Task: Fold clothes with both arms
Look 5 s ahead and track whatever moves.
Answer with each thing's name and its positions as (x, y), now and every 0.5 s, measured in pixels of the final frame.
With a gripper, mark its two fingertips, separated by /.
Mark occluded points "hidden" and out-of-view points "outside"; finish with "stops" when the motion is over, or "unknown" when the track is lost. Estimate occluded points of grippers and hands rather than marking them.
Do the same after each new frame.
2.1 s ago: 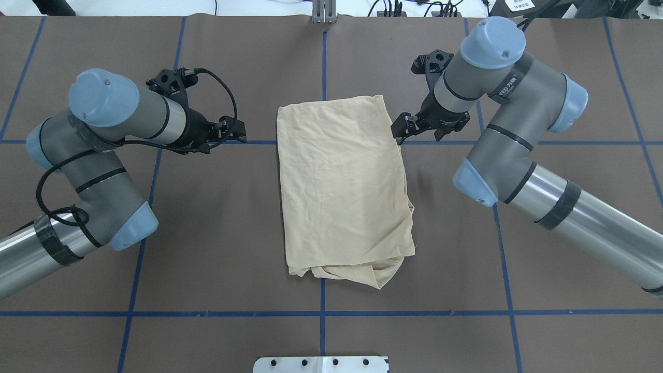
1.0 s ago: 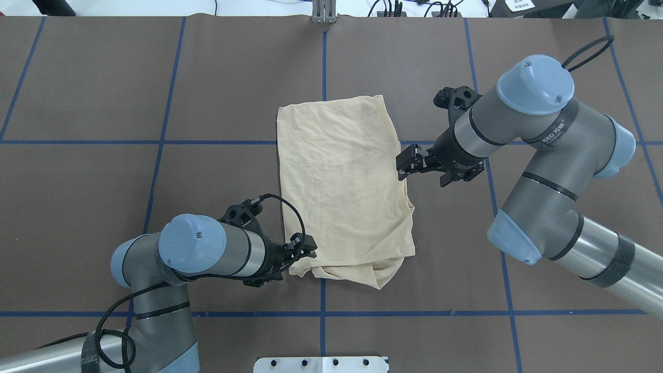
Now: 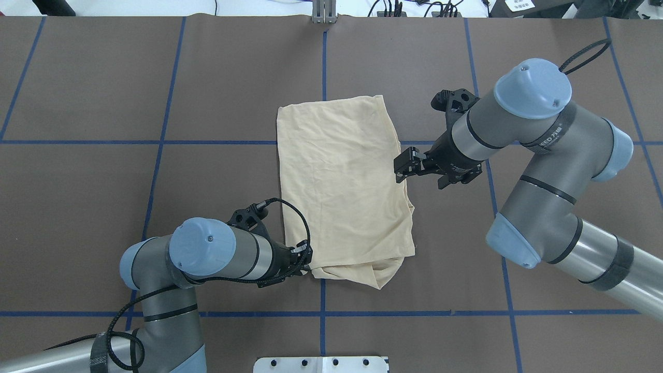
cream folded shirt: (344, 191) (344, 191) (344, 191) (344, 191) (344, 191) (344, 191) (344, 191) (344, 190) (343, 190) (342, 194) (340, 215)
robot's left gripper: (301, 271)/(310, 265) (304, 264)/(305, 263) (302, 258)/(303, 257) (302, 258)/(303, 257) (302, 258)/(304, 257) (303, 258)/(304, 257) (303, 258)/(304, 257) (303, 258)/(304, 257) (303, 258)/(304, 257) (302, 258)/(303, 257) (302, 293)/(304, 292)
robot's right gripper: (399, 180)/(437, 185) (383, 197)/(422, 208) (368, 239)/(407, 254) (370, 253)/(408, 267) (369, 259)/(406, 272) (374, 264)/(401, 274) (375, 264)/(400, 273) (376, 260)/(395, 267) (385, 262)/(388, 263) (384, 263)/(385, 264) (378, 291)/(380, 292)

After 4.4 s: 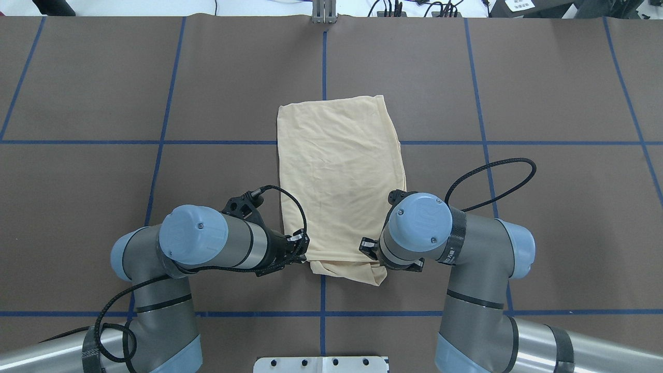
cream folded shirt: (343, 190) (340, 211) (338, 232) (337, 214) (337, 195) (336, 183) stops
robot's left gripper: (302, 258)/(304, 257) (303, 279)/(304, 278) (299, 321)/(300, 320) (289, 264)/(290, 263) (279, 183)/(281, 182) (276, 156)/(277, 155) (279, 154)/(281, 153) (282, 152)/(286, 150) (245, 142)/(277, 127) (199, 132)/(233, 120) (184, 130)/(218, 120)
robot's right gripper: (384, 262)/(386, 263) (378, 282)/(380, 282) (378, 306)/(380, 307) (386, 249)/(387, 249) (380, 179)/(381, 180) (368, 142)/(369, 143) (366, 140)/(367, 141) (363, 142)/(366, 143) (351, 122)/(383, 135) (323, 156)/(360, 167) (318, 182)/(356, 182)

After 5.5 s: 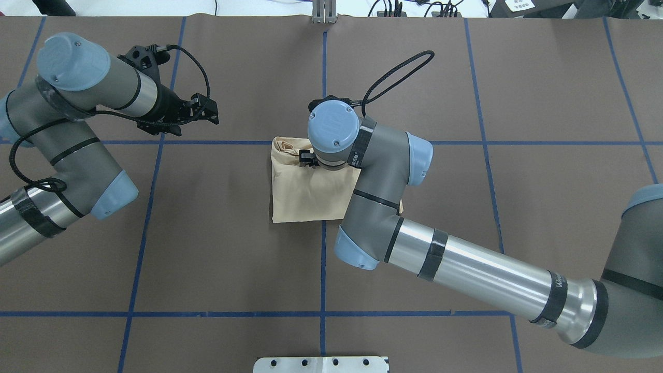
robot's left gripper: (182, 131)/(217, 121) (183, 132)/(217, 121) (181, 128)/(216, 118) (165, 116)/(200, 108) (85, 95)/(123, 97) (6, 61)/(48, 72) outside/(1, 109) outside outside outside outside
robot's right gripper: (316, 164)/(352, 162) (314, 129)/(349, 127) (301, 102)/(337, 101) (313, 103)/(350, 102) (397, 82)/(438, 80) (510, 85)/(551, 80) (553, 112)/(594, 107) (614, 130)/(656, 123) outside outside outside

